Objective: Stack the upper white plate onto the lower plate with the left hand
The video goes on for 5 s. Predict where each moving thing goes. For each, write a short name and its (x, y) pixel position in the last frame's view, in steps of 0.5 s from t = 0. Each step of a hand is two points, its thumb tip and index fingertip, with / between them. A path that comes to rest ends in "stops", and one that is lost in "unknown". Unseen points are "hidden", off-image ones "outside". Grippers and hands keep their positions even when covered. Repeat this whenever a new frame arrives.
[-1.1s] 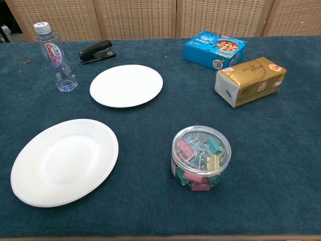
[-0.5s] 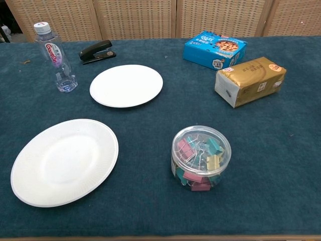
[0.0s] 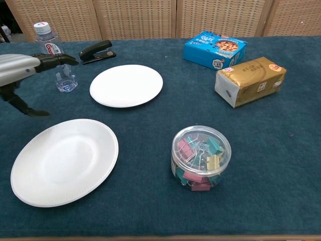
white paper plate: (126, 86) (126, 86) (126, 86) (127, 85) (128, 81) (118, 82) (85, 95) (56, 114) (47, 140) (43, 163) (43, 169)
left robot hand: (49, 114)/(78, 64) (96, 108)/(120, 66) (110, 109)/(130, 78) (112, 102)/(118, 98) (113, 92)/(117, 88) (98, 81)/(100, 78) (53, 92)/(57, 89) (14, 117)/(22, 112) (4, 156)/(26, 132) (0, 182)/(29, 130) (1, 194)/(37, 131)

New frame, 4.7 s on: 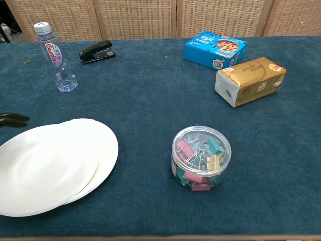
white paper plate: (43, 170) (44, 169) (47, 167) (56, 159) (57, 160) (57, 160) (57, 160) (57, 161) (60, 164) stops
left robot hand: (0, 188)/(27, 125) (1, 199)/(44, 136) (7, 206)/(61, 143) (19, 201)/(74, 135) (5, 184)/(58, 113) (7, 158)/(50, 94) (22, 178)/(68, 114) (29, 190)/(76, 127) (33, 197)/(80, 136) (27, 187)/(75, 120) (5, 143)/(34, 80)

